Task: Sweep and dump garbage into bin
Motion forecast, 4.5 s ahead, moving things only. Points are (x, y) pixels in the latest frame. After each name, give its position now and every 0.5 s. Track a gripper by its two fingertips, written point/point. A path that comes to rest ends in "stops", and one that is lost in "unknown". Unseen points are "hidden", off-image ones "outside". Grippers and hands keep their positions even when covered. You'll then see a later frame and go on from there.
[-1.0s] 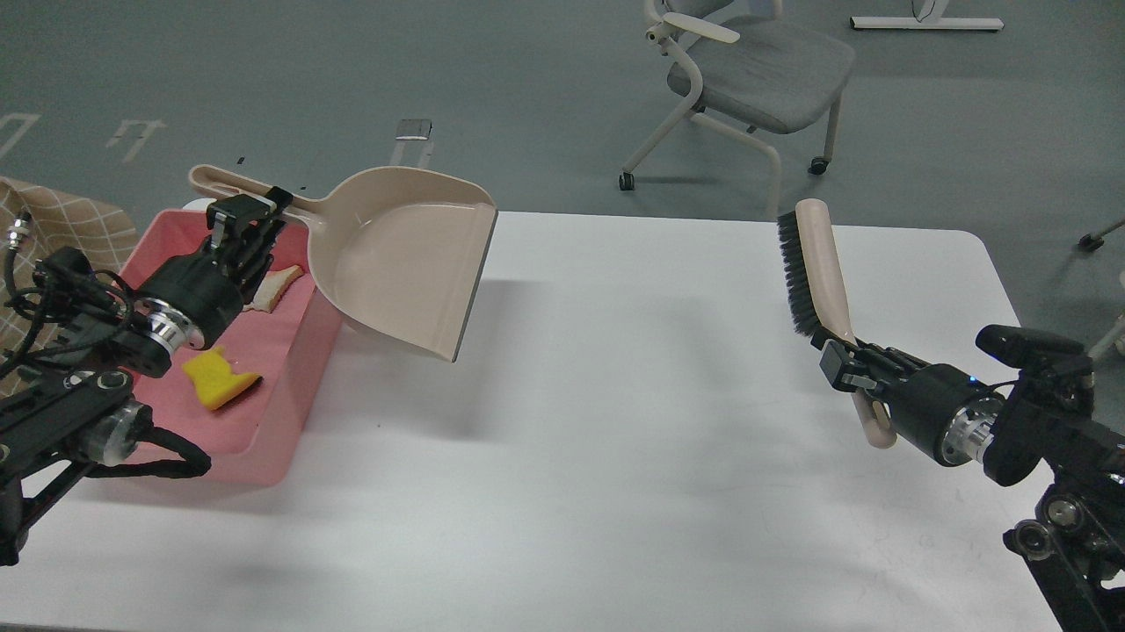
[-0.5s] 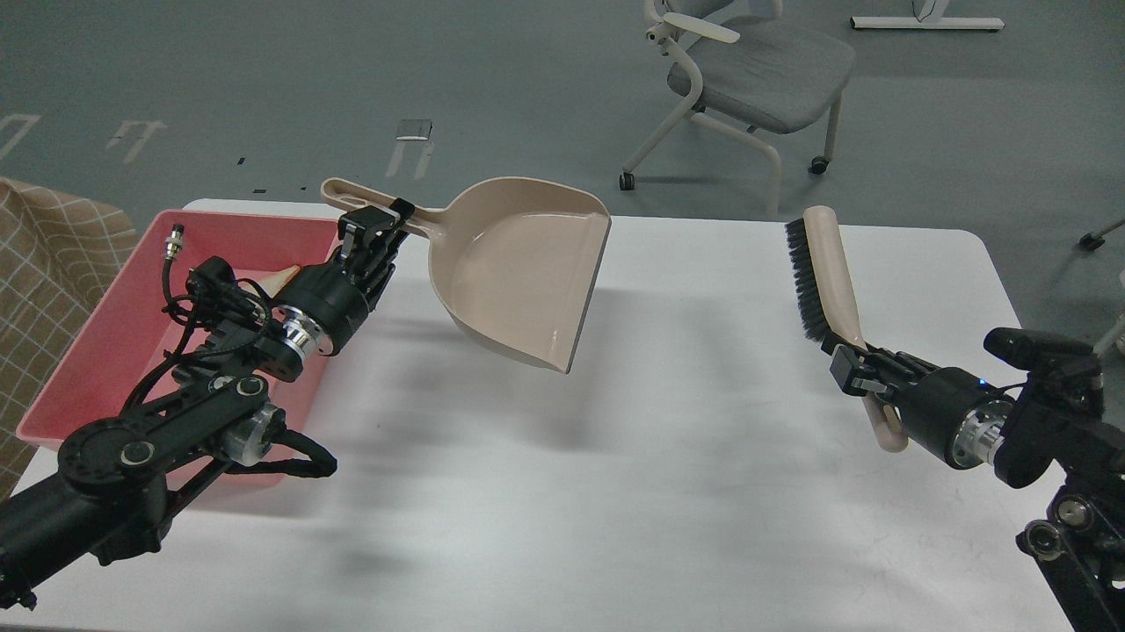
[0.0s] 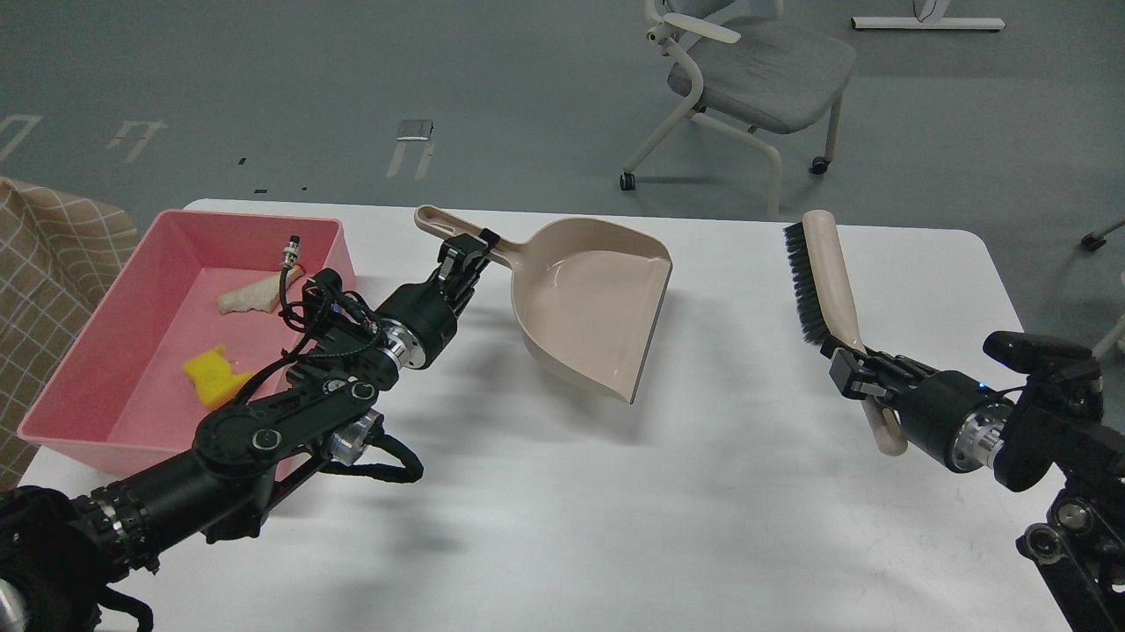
beige dustpan: (577, 298) (607, 315) (604, 326) (592, 343) stops
beige hand brush with black bristles: (837, 318) (835, 338) (848, 366) (878, 387) (890, 402) stops
robot's left gripper: (497, 242)/(497, 242) (528, 261)/(528, 261) (528, 270)/(528, 270) (512, 297)/(512, 297) (524, 295)/(504, 335) (511, 287)/(489, 325) (468, 275)/(446, 311) (434, 217)/(412, 255) (424, 181)/(405, 220) (434, 81)/(431, 132)
robot's right gripper: (825, 344)/(839, 345) (824, 359)/(838, 361) (832, 389)/(846, 392) (869, 408)/(884, 411) (861, 416)/(908, 426) (861, 410)/(912, 421) (860, 409)/(910, 421) (855, 403)/(905, 415) (893, 321)/(948, 334) (956, 117)/(989, 158)

